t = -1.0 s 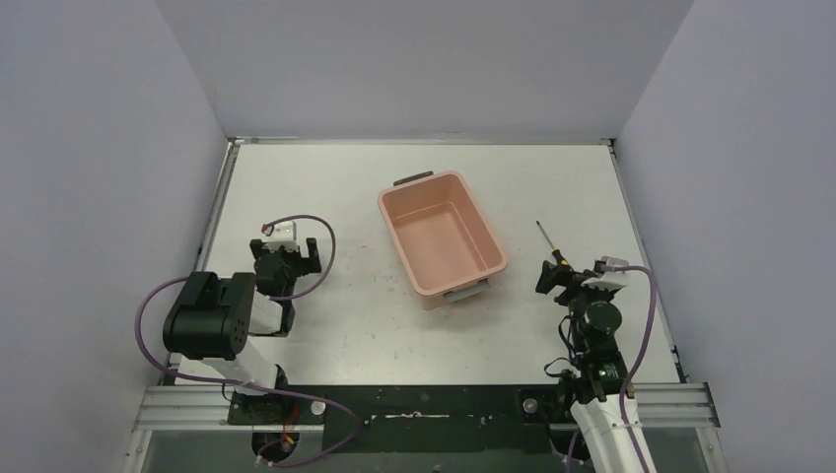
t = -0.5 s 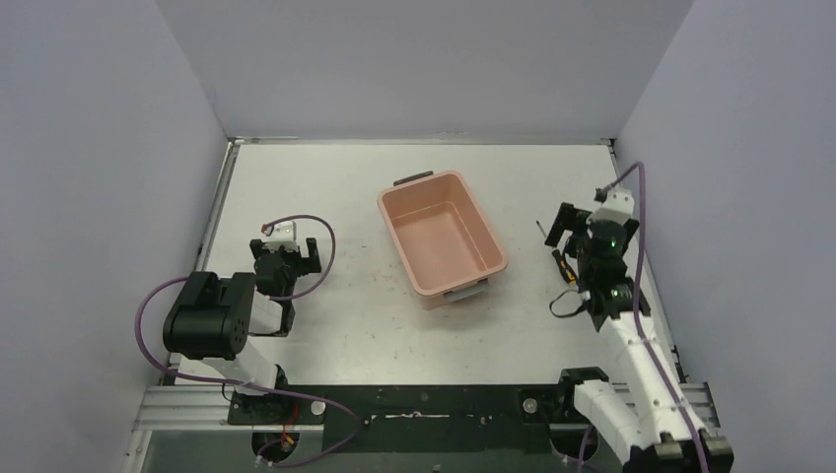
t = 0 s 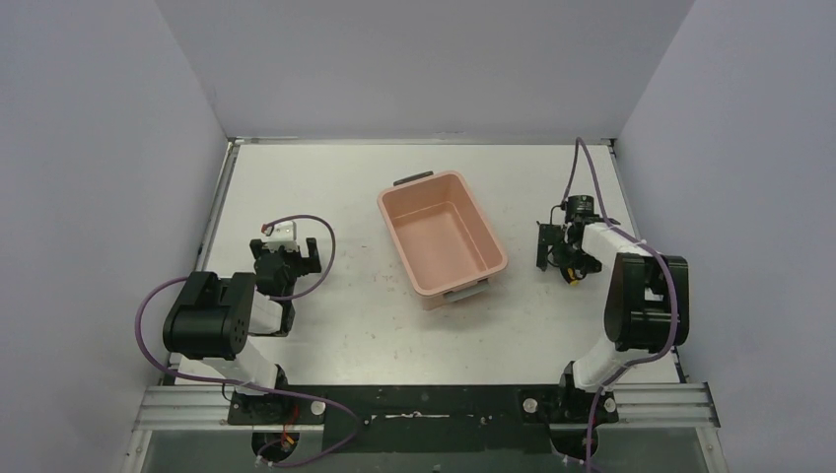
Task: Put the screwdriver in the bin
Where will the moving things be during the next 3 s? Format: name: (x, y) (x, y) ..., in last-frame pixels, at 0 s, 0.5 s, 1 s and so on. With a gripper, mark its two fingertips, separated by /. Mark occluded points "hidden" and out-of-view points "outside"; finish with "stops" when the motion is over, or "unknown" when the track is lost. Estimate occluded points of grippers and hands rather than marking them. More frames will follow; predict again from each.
black and yellow screwdriver: (555, 251) (559, 255) (520, 190) (437, 218) (436, 259) stops
right gripper: (541, 267)/(584, 270) (555, 259)/(567, 259) (519, 206)/(531, 205) (442, 237)/(454, 233) (435, 271)/(460, 263) (462, 261)/(505, 254) (521, 238)/(569, 239)

